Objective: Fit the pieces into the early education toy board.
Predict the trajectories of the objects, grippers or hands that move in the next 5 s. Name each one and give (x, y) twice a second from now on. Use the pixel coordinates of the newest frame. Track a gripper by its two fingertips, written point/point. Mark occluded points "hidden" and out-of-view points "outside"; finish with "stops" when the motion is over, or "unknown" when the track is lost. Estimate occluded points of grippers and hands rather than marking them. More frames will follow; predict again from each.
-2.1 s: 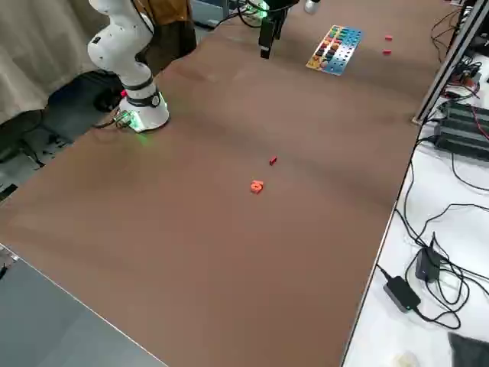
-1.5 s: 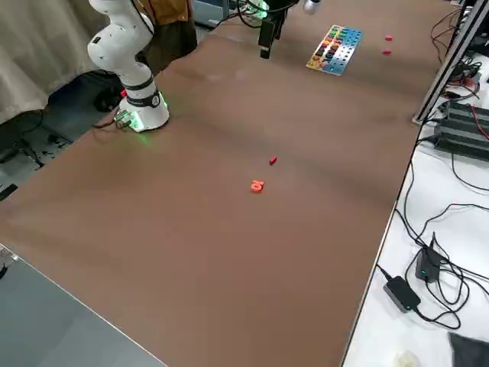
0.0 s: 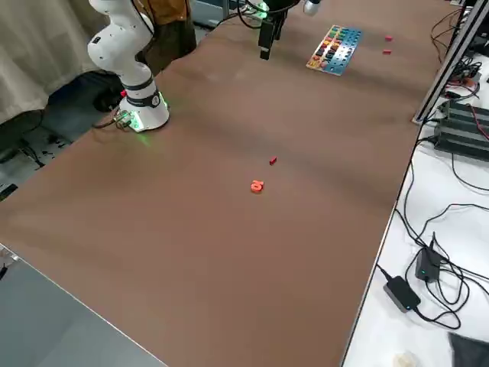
blue number puzzle board: (335, 50) (335, 50) (335, 50) (335, 50) (334, 50) (333, 53) (331, 56) (329, 60) (327, 63) (325, 67) (323, 72)
right gripper: outside (360, 14)/(361, 12) (354, 21)/(356, 19) (349, 27)/(351, 26) (347, 30)/(349, 28) (346, 32)/(347, 30) (344, 34)/(345, 33) (342, 38)/(343, 36) (340, 42)/(341, 40) (337, 46)/(339, 44) (335, 50)/(337, 48)

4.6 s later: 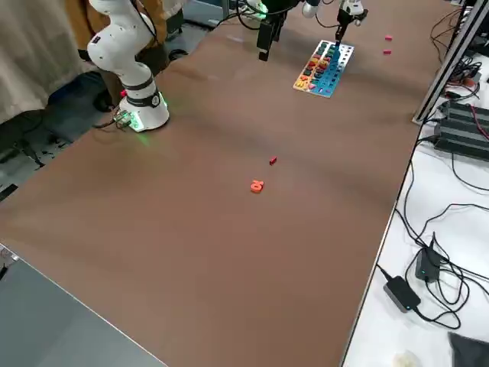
blue number puzzle board: (325, 68) (322, 73) (320, 77) (317, 83) (316, 90) (312, 94) (308, 98) (305, 102) (302, 103) stops
left gripper: (263, 60)/(265, 56) (262, 61)/(265, 56) (262, 62)/(264, 57) (261, 63)/(264, 58) (261, 63)/(264, 59) (260, 66)/(262, 61) (258, 68)/(260, 63) (256, 89)/(259, 84) (255, 119)/(257, 113) (253, 141)/(255, 134) (252, 159)/(255, 151)
right gripper: (337, 47)/(338, 45) (335, 51)/(336, 49) (332, 55)/(334, 53) (331, 60)/(333, 59) (331, 67)/(332, 65) (327, 69)/(328, 68) (323, 72)/(324, 70) (319, 74)/(321, 72) (319, 73)/(320, 71) (321, 67)/(323, 66) (337, 53)/(339, 52)

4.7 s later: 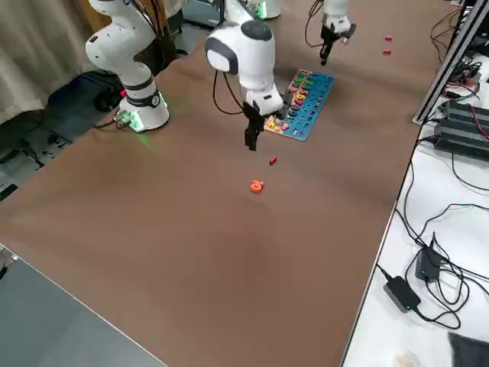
orange number 3 piece: (257, 186) (257, 186) (257, 186) (257, 186) (257, 186) (260, 180) (266, 171) (274, 155) (290, 113) (294, 107) (293, 107)
left gripper: (252, 150)/(254, 143) (252, 165)/(255, 157) (253, 180)/(256, 171) (253, 195)/(258, 184) (254, 194)/(258, 185) (258, 188)/(261, 179) (264, 178)/(267, 170) (272, 162)/(275, 154) (289, 119)/(291, 112) (293, 112)/(294, 105) (292, 112)/(294, 105)
right gripper: (322, 65)/(324, 63) (347, 46)/(349, 44) (371, 26)/(373, 24) (396, 7)/(398, 5) (398, 17)/(400, 14) (397, 24)/(400, 21) (395, 29)/(397, 26) (392, 34)/(394, 31) (389, 38)/(391, 34) stops

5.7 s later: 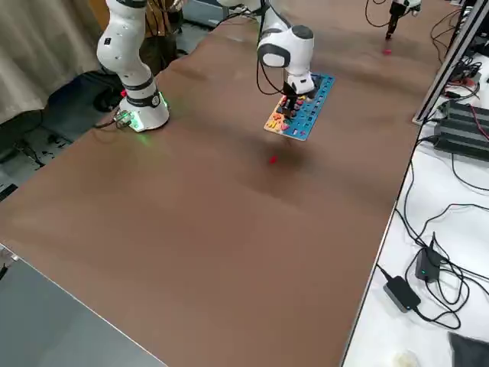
small pink bar piece: (389, 38) (392, 31) (377, 31) (357, 34) (337, 37) (331, 40) (325, 43) hidden hidden hidden hidden
right gripper: (387, 40)/(390, 37) (391, 32)/(393, 29) (376, 33)/(378, 30) (356, 36)/(358, 33) (336, 39)/(338, 36) (330, 42)/(332, 38) (324, 44)/(326, 41) (316, 48)/(317, 45) (306, 52)/(308, 49) (303, 54)/(305, 51) (302, 55)/(303, 52)

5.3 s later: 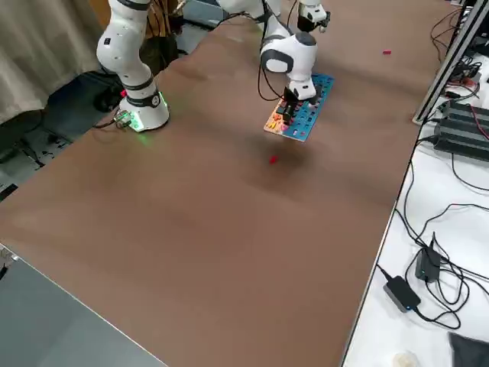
left gripper: (286, 124)/(290, 116) (291, 122)/(294, 115) (291, 128)/(293, 122) (282, 145)/(286, 141) (273, 161)/(278, 160) (271, 165)/(276, 163) stops
right gripper: (301, 56)/(303, 53) (302, 58)/(304, 55) (303, 60)/(305, 57) (303, 64)/(304, 61) (303, 67)/(304, 64) (302, 69)/(304, 66) (302, 71)/(303, 68) stops

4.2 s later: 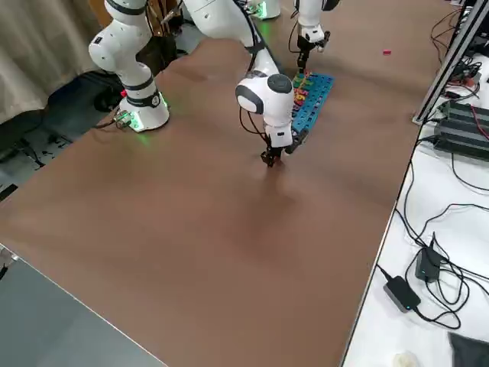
small red bar piece: (273, 161) (273, 161) (273, 161) (273, 161) (273, 161) (274, 161) (274, 161) (274, 160) (276, 156) (279, 149) (282, 143)
left gripper: (270, 167)/(275, 160) (269, 166)/(275, 160) (269, 165)/(275, 160) (268, 164)/(275, 160) (268, 163)/(275, 160) (269, 163)/(275, 160) (271, 163)/(276, 160) (271, 163)/(276, 160) (273, 159)/(278, 156) (276, 153)/(281, 149) (279, 146)/(284, 143)
right gripper: (300, 73)/(302, 70) (300, 73)/(302, 70) (300, 73)/(302, 70) (301, 73)/(302, 70) (301, 74)/(303, 70) (301, 74)/(303, 70) (300, 74)/(303, 70) (300, 74)/(303, 70) (304, 70)/(306, 66) (310, 62)/(312, 59) (316, 55)/(318, 52)

